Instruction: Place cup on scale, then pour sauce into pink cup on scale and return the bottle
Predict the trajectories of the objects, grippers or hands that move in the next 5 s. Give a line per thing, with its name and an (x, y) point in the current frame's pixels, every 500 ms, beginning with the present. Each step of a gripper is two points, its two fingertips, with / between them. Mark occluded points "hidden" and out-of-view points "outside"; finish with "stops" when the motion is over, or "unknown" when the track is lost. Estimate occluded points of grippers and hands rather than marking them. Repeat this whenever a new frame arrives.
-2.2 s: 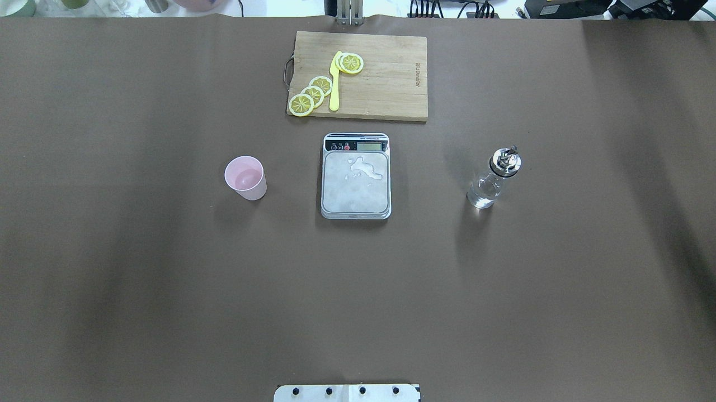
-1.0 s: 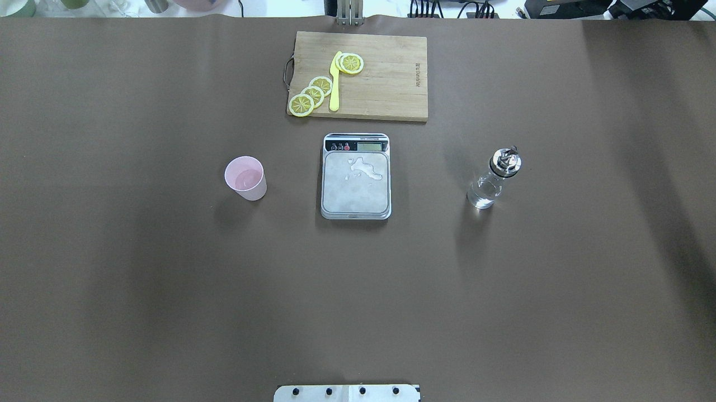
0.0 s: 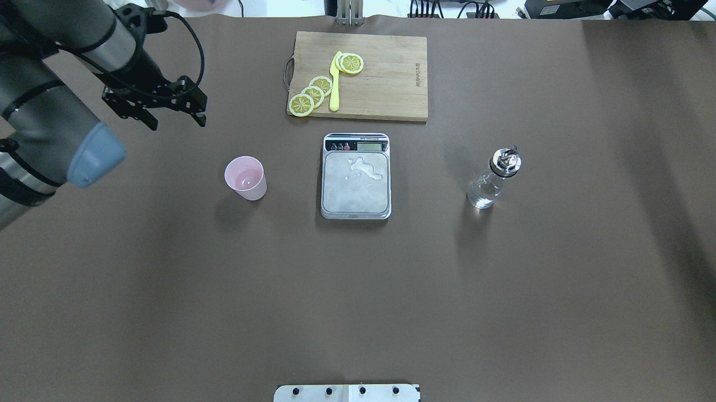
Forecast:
pink plastic cup: (246, 178) (246, 178) (246, 178) (246, 178) (250, 176) (266, 164) (302, 147) (337, 149) (354, 161) (358, 167) (357, 171)
robot's left gripper: (175, 137)/(219, 134) (202, 160)/(237, 159) (213, 174)/(241, 174) (223, 175)/(243, 176) (234, 176)/(234, 176) (245, 166)/(246, 166) (281, 144)/(283, 144) (318, 151)/(319, 151) (337, 165)/(338, 164) (340, 172)/(341, 172) (337, 173)/(343, 172)

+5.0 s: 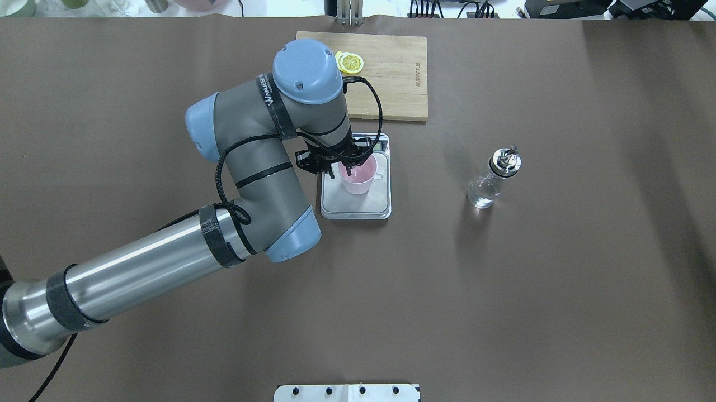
robot's left gripper: (336, 173)/(344, 171) (311, 169)/(355, 162) (265, 142)/(312, 133) (202, 107)/(250, 101) (160, 86)/(209, 82) (103, 72)/(151, 75) (69, 70)/(115, 79) (65, 70)/(110, 79) (63, 69)/(109, 78) stops
robot's right gripper: outside outside outside (707, 150)/outside (643, 142)/(673, 126) (606, 143)/(632, 120) (573, 150)/(598, 123) (540, 173)/(562, 147) (511, 189)/(533, 160) (501, 192)/(521, 167) (497, 201)/(517, 177)

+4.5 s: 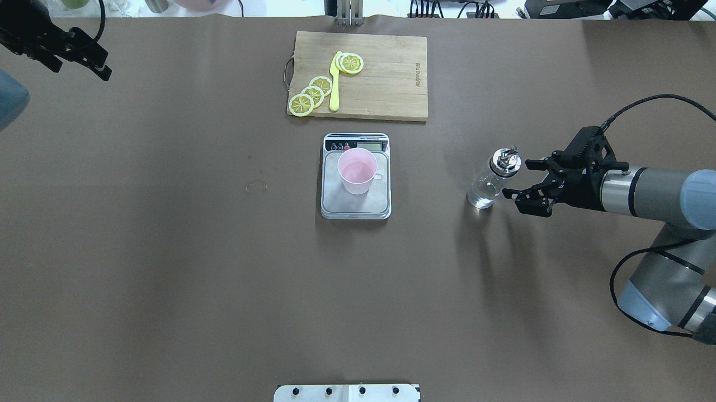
clear glass bottle with metal spout: (493, 179) (493, 179) (493, 179) (493, 179) (493, 179) (493, 179) (493, 179) (493, 179) (493, 175) (486, 165) (470, 144)
robot's left gripper: (60, 67)/(106, 76) (60, 66)/(106, 75) (61, 65)/(107, 74) (61, 65)/(107, 74) (61, 65)/(107, 74) (61, 65)/(108, 73) (61, 65)/(108, 74) (61, 65)/(108, 73) (61, 65)/(108, 74) (61, 65)/(107, 74) (35, 51)/(80, 63)
robot's right gripper: (501, 192)/(522, 166) (497, 201)/(517, 176) (490, 206)/(512, 182) (484, 207)/(510, 182) (477, 210)/(503, 186) (475, 206)/(501, 181) (473, 198)/(500, 174) (472, 194)/(498, 171) (473, 184)/(492, 168) (468, 176)/(488, 160) (450, 159)/(471, 143)

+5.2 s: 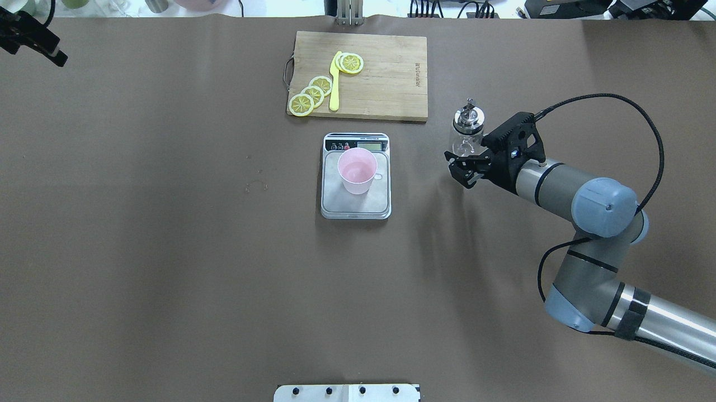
clear glass bottle with metal spout: (464, 136) (462, 121) (461, 120) (458, 124) (455, 128) (446, 128) (437, 129) stops
robot's left gripper: (16, 49)/(60, 61) outside outside outside outside outside outside stops
robot's right gripper: (446, 154)/(469, 137) (450, 141)/(474, 121) (458, 140)/(481, 114) (460, 149)/(476, 119) (460, 146)/(472, 115) (455, 141)/(463, 110) (444, 140)/(450, 110) stops

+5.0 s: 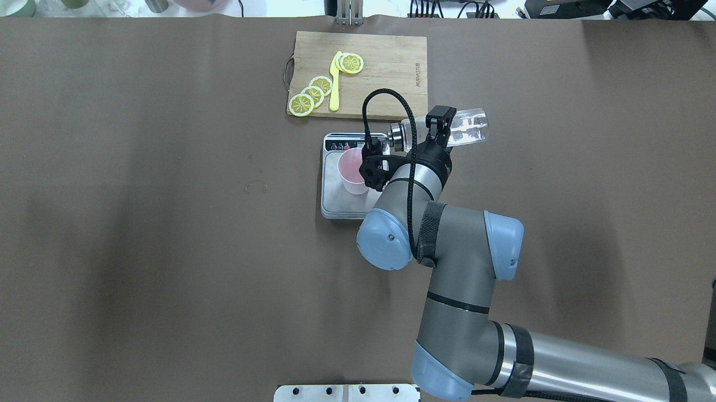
clear glass bottle with metal spout: (436, 132) (434, 126) (439, 126) (448, 112) (449, 107) (462, 114) (475, 121) (487, 134) (493, 150) (493, 160) (491, 164)
robot's right gripper: (448, 140)/(449, 111) (445, 136)/(448, 105) (448, 136)/(453, 105) (449, 132)/(467, 100) (440, 131)/(468, 106) (437, 128)/(467, 113) (450, 139)/(478, 127) (467, 152)/(492, 141) (473, 162)/(497, 151) (472, 171)/(496, 160) (472, 172)/(496, 160)

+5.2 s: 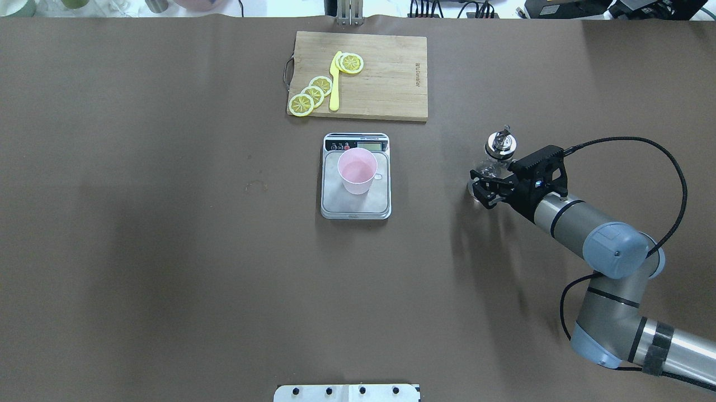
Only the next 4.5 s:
robot's right gripper: (471, 172)/(496, 160) (469, 176)/(503, 158) (480, 180)/(514, 162) (490, 192)/(526, 174) (525, 208)/(560, 188) (571, 169)/(607, 157) (639, 124)/(677, 116) (694, 120)/outside outside outside

